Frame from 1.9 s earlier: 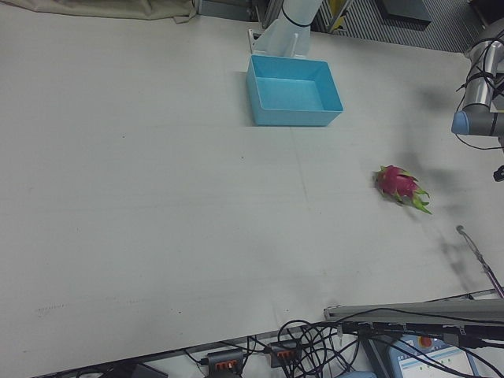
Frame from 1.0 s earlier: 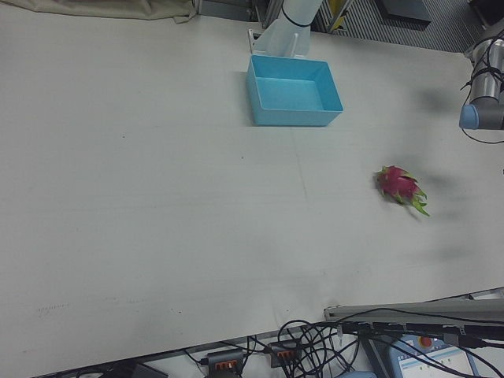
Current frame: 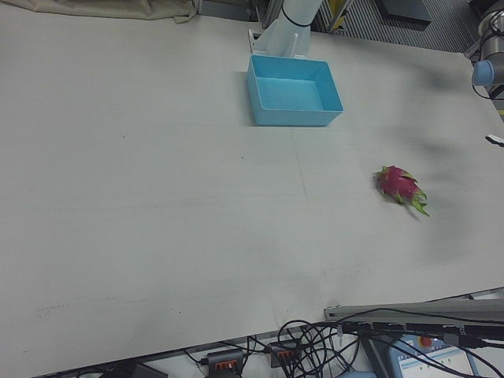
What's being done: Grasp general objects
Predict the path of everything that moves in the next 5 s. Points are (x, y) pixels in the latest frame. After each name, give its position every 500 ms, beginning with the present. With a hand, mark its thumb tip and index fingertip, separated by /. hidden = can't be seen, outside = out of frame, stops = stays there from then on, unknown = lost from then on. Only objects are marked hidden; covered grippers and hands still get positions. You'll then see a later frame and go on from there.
white five-fingered robot hand: (486, 138)/(502, 178) (452, 141)/(470, 183) (418, 143)/(436, 188) (398, 146)/(411, 187) (382, 148)/(388, 184) (382, 152)/(389, 191) (382, 155)/(391, 196) (384, 157)/(394, 196) (386, 158)/(396, 197) stops

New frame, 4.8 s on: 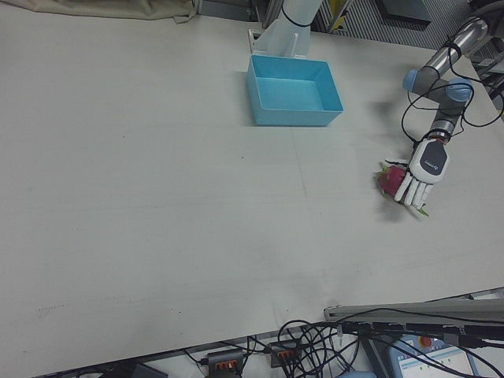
pink dragon fruit: (399, 185) (400, 182) (400, 179) (409, 170) (425, 158) (443, 152) (426, 131) (395, 105) (364, 79) (346, 75) (334, 82)
white five-fingered robot hand: (386, 161)/(396, 199) (387, 161)/(397, 198) (387, 161)/(398, 197) (398, 152)/(407, 190) (418, 138)/(421, 180) (444, 129)/(434, 175) (432, 108)/(413, 152) (405, 83)/(378, 122) (377, 58)/(343, 92) (364, 48)/(328, 80) (359, 46)/(324, 77)

